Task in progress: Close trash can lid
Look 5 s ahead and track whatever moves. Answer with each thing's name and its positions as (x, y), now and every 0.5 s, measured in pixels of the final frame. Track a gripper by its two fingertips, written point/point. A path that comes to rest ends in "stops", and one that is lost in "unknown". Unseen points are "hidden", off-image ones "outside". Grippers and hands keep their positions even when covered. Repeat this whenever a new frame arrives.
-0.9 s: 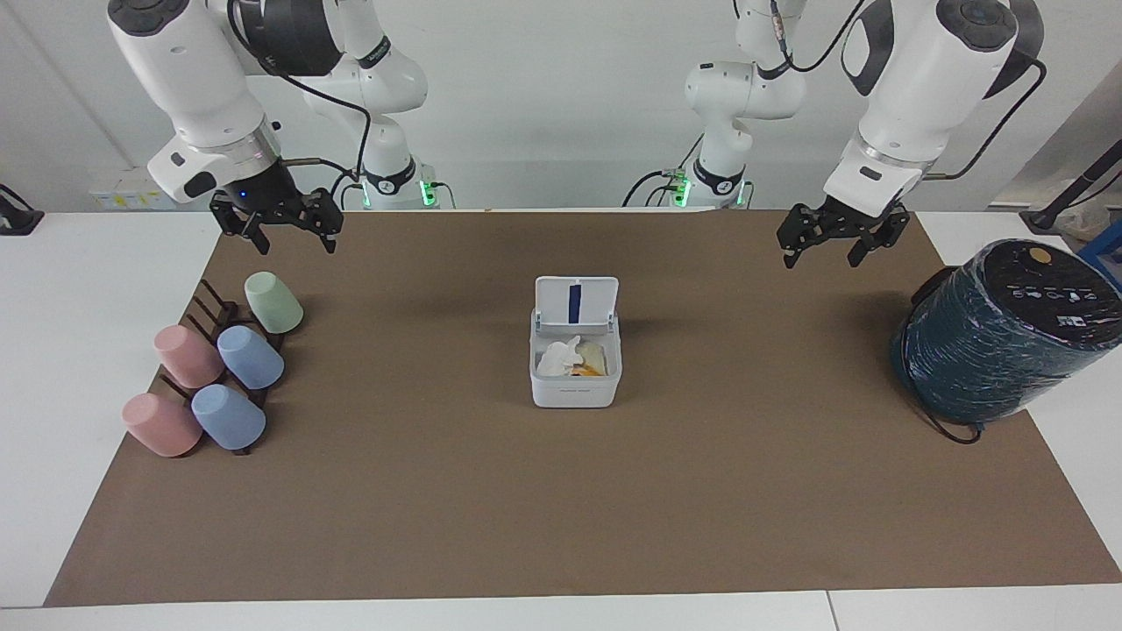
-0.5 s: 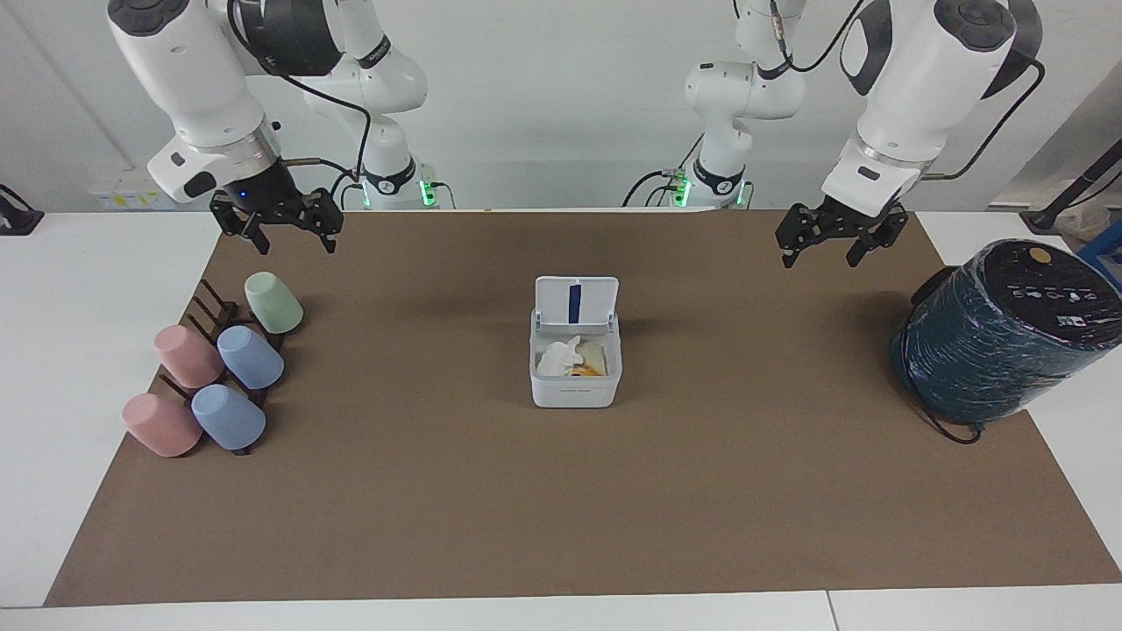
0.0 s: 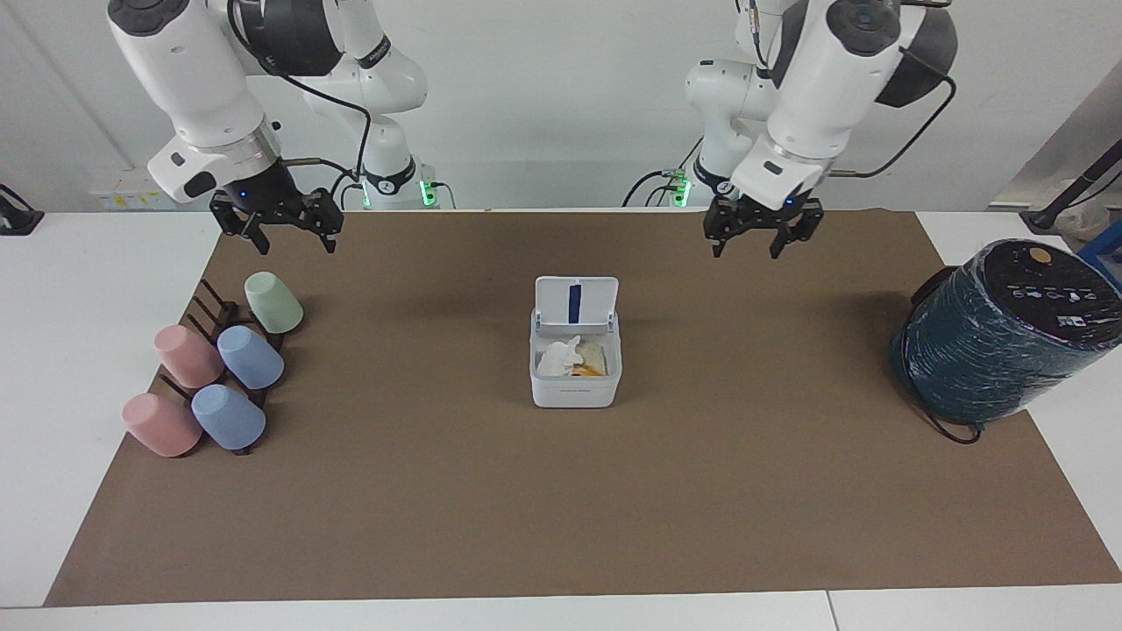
white trash can lid: (577, 303) (577, 304) (577, 306) (575, 317) (575, 336) stops
robot's left gripper: (708, 250)/(759, 251) (618, 247)/(620, 248) (584, 275)/(585, 275) (586, 320)/(587, 320) (581, 351)/(582, 351) (580, 357)/(581, 357) (587, 355)/(593, 355) (691, 335)/(703, 333) (805, 295)/(817, 295) (833, 269)/(862, 266) (823, 266)/(885, 267)

